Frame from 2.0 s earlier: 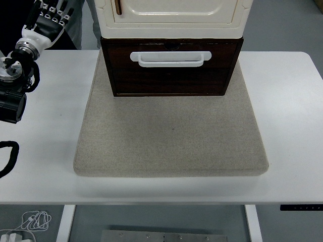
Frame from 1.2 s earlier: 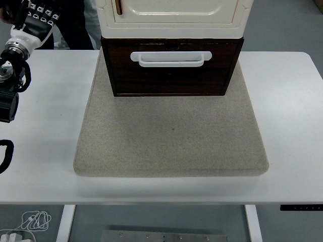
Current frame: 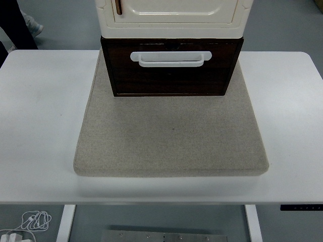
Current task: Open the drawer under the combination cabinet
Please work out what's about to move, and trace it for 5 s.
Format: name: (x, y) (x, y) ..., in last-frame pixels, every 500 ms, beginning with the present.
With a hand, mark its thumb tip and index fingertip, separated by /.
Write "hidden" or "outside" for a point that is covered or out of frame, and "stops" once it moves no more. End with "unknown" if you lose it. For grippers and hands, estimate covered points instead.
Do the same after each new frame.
black and white robot hand: outside outside outside (149, 27)/(184, 0) (147, 36)/(187, 0) (141, 50)/(182, 11) (135, 66)/(171, 33) (138, 72)/(168, 44) (145, 77)/(171, 47) (152, 83)/(176, 53) (160, 87)/(183, 57)

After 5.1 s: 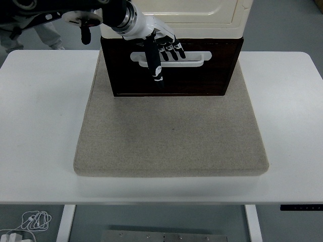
dark wooden drawer with white handle: (172, 56) (172, 56) (172, 56) (172, 56) (172, 56) (172, 56) (172, 58) (173, 60) (173, 61) (173, 63) (174, 65)
black and white robot hand: (161, 88)/(184, 57) (162, 85)/(184, 55) (164, 88)/(185, 58) (164, 89)/(184, 58) (164, 90)/(184, 60) (164, 92)/(184, 62) (163, 95)/(185, 65) (164, 98)/(187, 69) (165, 101)/(189, 73) (165, 105)/(191, 77) (165, 108)/(192, 80)

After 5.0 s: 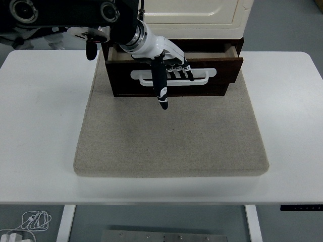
dark wooden drawer with white handle: (174, 65) (174, 66) (174, 67) (174, 68) (174, 69) (174, 71) stops
black and white robot hand: (165, 108)/(192, 80) (167, 111)/(195, 83) (166, 114)/(195, 86) (164, 115)/(195, 87) (164, 118)/(195, 90) (163, 121)/(194, 93) (163, 121)/(195, 94) (163, 124)/(196, 98) (172, 114)/(208, 86) (225, 31)/(247, 0) outside

